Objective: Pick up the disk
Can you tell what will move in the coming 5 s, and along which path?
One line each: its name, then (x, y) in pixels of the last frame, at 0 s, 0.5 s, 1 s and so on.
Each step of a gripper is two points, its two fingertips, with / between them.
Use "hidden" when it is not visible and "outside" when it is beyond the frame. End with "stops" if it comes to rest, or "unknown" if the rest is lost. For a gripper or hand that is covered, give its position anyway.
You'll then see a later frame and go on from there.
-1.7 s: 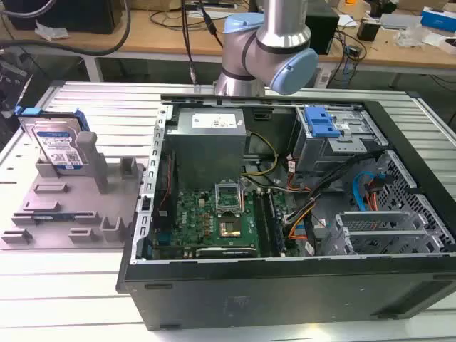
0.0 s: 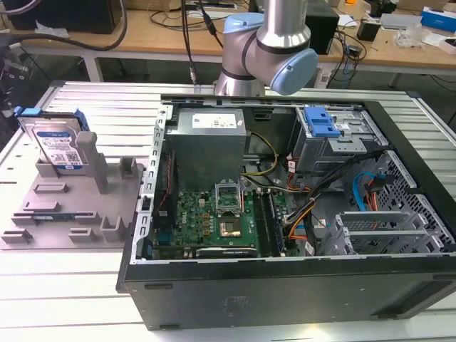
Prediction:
robot gripper: (13, 125)/(7, 117) (17, 127)/(8, 119) (22, 130)/(10, 120) (24, 130)/(10, 122) (24, 130)/(10, 123) (25, 130)/(10, 124) (25, 130)/(10, 125) (24, 128)/(9, 126) (24, 125)/(9, 127) (23, 123)/(9, 129) (22, 122)/(9, 130)

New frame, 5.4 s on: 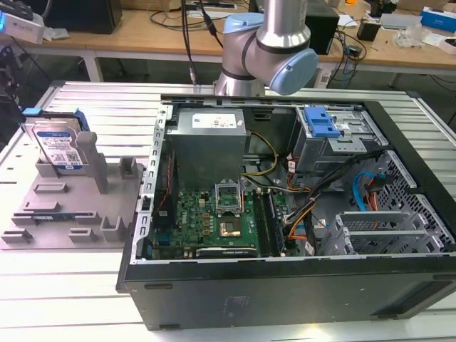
robot gripper: (22, 120)/(9, 131) (25, 113)/(12, 128) (28, 107)/(15, 123) (31, 102)/(18, 116) (33, 98)/(21, 111) (31, 97)/(20, 111) (31, 98)/(20, 112) (33, 99)/(21, 114) (35, 101)/(23, 116) (36, 103)/(25, 118) (37, 105)/(26, 120)

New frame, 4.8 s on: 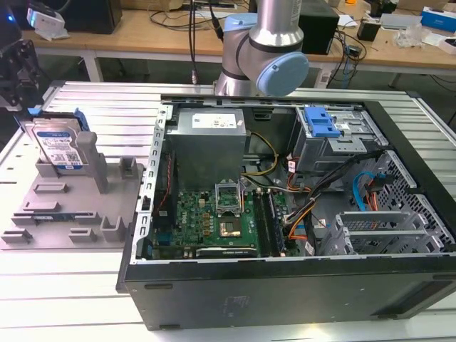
robot gripper: (37, 104)/(26, 120) (38, 106)/(27, 121) (39, 108)/(28, 123) (40, 110)/(29, 126) (41, 113)/(30, 129) (41, 115)/(31, 130) (41, 116)/(31, 130) (40, 118)/(33, 132) (39, 120)/(33, 132) stops

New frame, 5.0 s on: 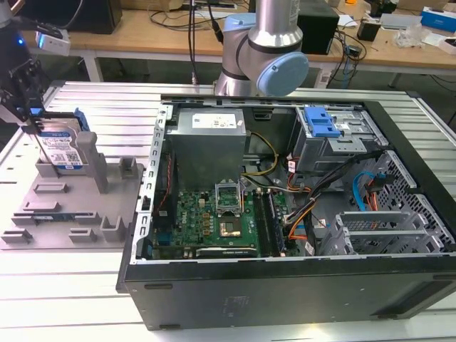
hard disk in blue caddy: (60, 143) (60, 143) (60, 143) (60, 143) (60, 143) (60, 143) (59, 140) (55, 133) (51, 122) (45, 108) (40, 96)
robot gripper: (39, 122)/(34, 133) (39, 124)/(36, 133) (38, 125)/(36, 133) (38, 125)/(36, 133) (38, 125)/(36, 133) (38, 125)/(36, 133) (36, 122)/(34, 130) (32, 114)/(30, 122) (26, 100)/(24, 108) (18, 84)/(16, 92) (13, 73)/(11, 81)

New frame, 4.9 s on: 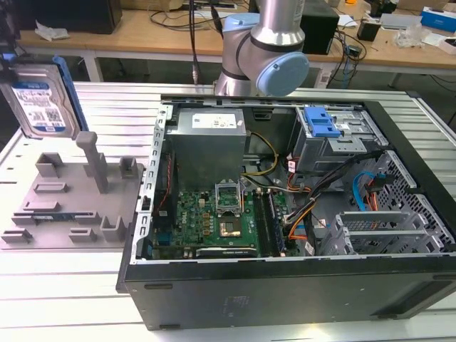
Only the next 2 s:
hard disk in blue caddy: (41, 99) (36, 83) (30, 69) (25, 56) (21, 48)

